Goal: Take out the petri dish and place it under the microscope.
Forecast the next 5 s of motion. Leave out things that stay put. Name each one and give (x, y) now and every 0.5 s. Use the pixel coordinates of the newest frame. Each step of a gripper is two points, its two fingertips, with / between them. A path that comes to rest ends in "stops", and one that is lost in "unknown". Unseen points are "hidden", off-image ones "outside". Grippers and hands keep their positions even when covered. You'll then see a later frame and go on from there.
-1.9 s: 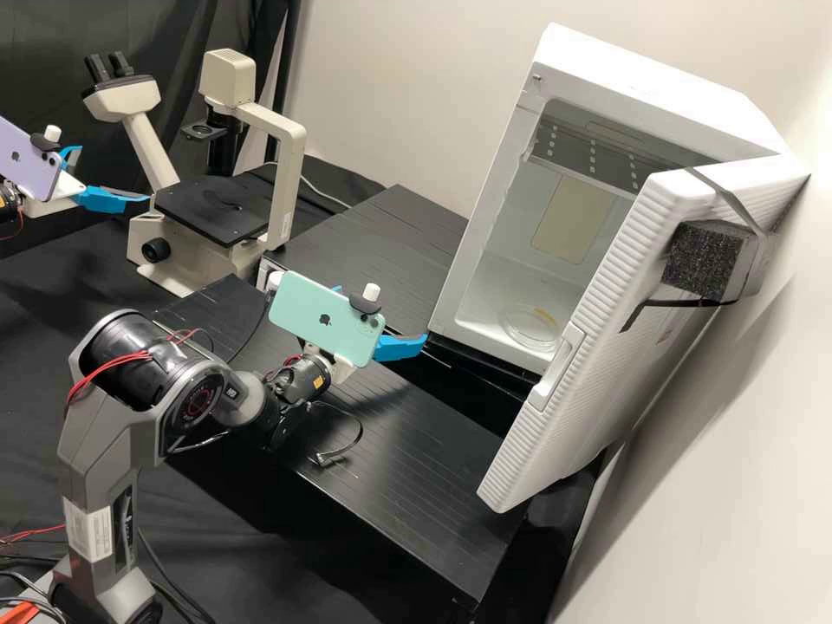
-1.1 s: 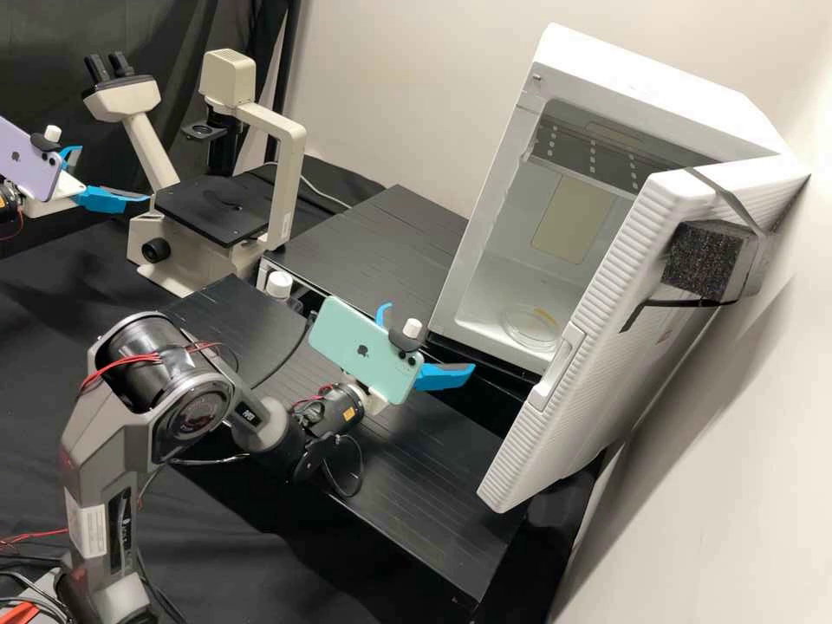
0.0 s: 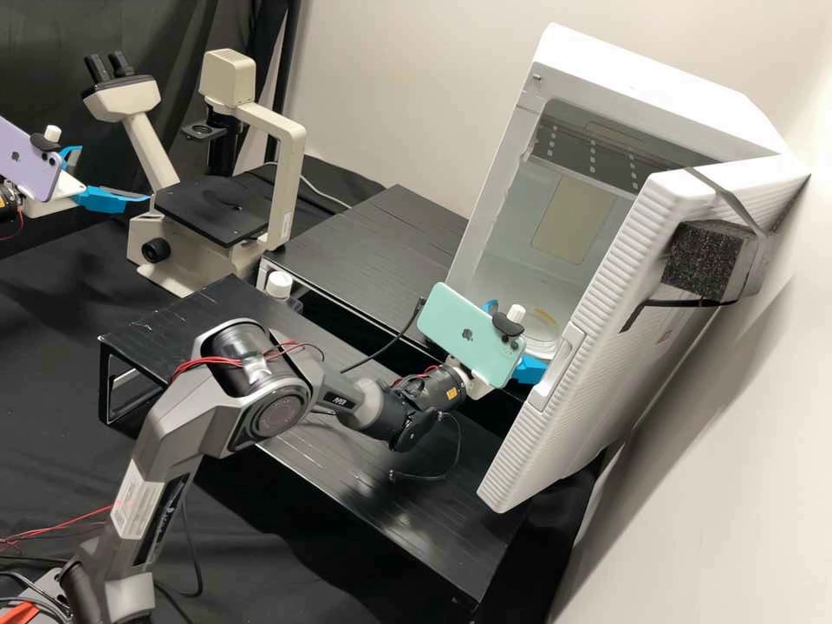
clear petri dish: (530, 325) (530, 325) (530, 325) (530, 325) (530, 325) (530, 325) (530, 325) (530, 325) (528, 322) (515, 335) (463, 335)
robot's right gripper: (576, 369)/(495, 305) (576, 353)/(493, 295) (579, 358)/(498, 301) (577, 345)/(493, 297) (566, 352)/(486, 299) (564, 352)/(483, 300) (553, 343)/(497, 307) (554, 340)/(498, 306) (553, 341)/(498, 306) (549, 354)/(493, 311) (507, 372)/(451, 324)

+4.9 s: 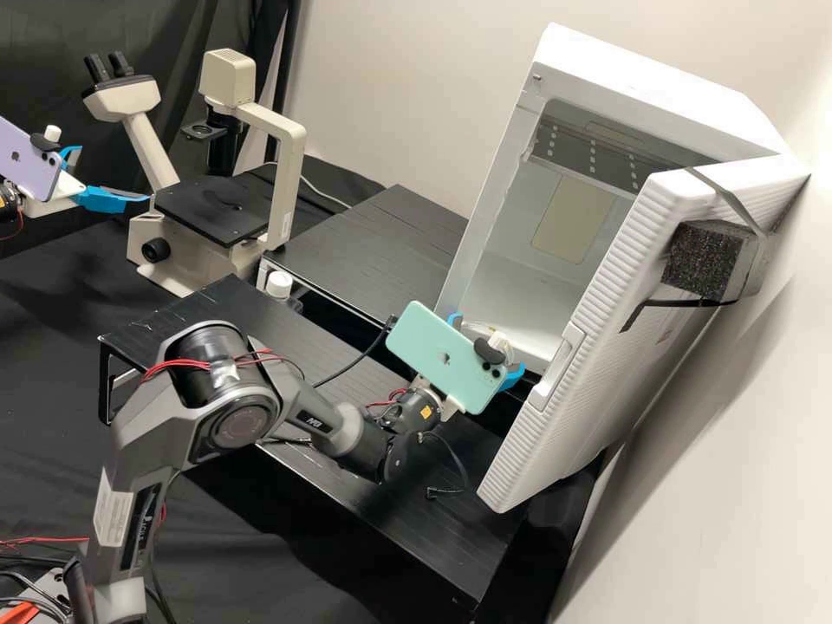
clear petri dish: (484, 346) (381, 293) (322, 259) (263, 225) (223, 204) (212, 205) (215, 204) (227, 202) (232, 202) stops
robot's right gripper: (518, 370)/(462, 323) (420, 307)/(353, 273) (320, 252)/(248, 232) (274, 219)/(202, 202) (264, 193)/(196, 179) (247, 203)/(182, 194) (251, 208)/(190, 198) (260, 216)/(202, 202) (277, 221)/(193, 201) (279, 221)/(195, 204) (279, 217)/(189, 211)

